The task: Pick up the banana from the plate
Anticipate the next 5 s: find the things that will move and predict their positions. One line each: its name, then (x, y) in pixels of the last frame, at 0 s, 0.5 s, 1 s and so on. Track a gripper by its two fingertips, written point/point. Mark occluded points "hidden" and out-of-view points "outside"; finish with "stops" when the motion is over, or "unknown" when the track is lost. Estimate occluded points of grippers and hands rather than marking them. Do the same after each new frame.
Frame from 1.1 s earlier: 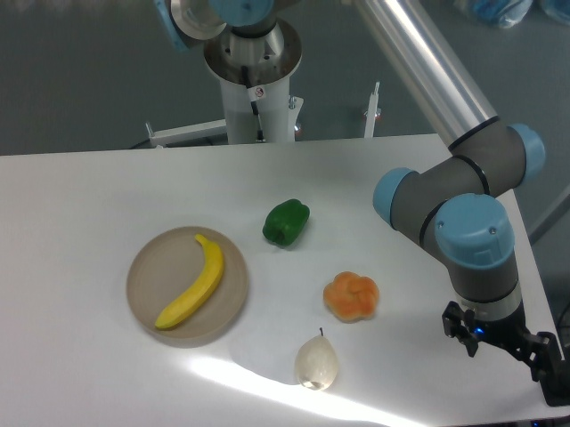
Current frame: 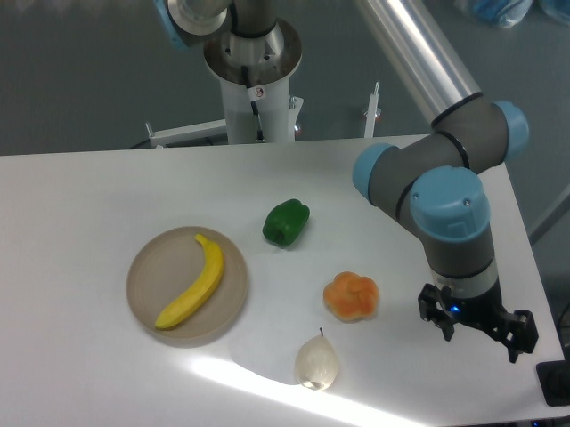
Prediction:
yellow banana: (196, 286) (196, 286) (196, 286) (196, 286) (196, 286) (196, 286) (196, 286) (196, 286) (193, 289) (194, 288) (218, 281)
gripper: (517, 360)/(456, 340) (460, 308)/(401, 290) (369, 278)/(315, 265) (263, 283)/(215, 270) (230, 286)/(185, 272) (224, 290)/(181, 275) (223, 290)/(185, 275) (216, 289)/(191, 279) (212, 289)/(196, 283) (211, 289)/(198, 283) (233, 281)/(220, 275)

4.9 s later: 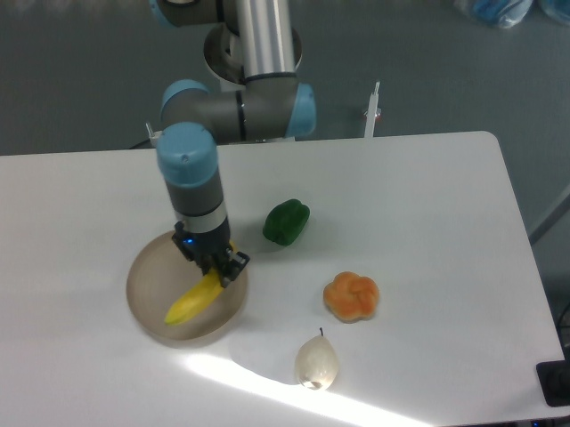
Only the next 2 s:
yellow banana: (206, 281) (313, 280) (379, 270) (389, 272) (389, 273)
gripper: (225, 282)/(212, 275) (329, 280)/(315, 274) (406, 270)/(390, 263) (411, 274)/(395, 267) (411, 275)/(395, 268)

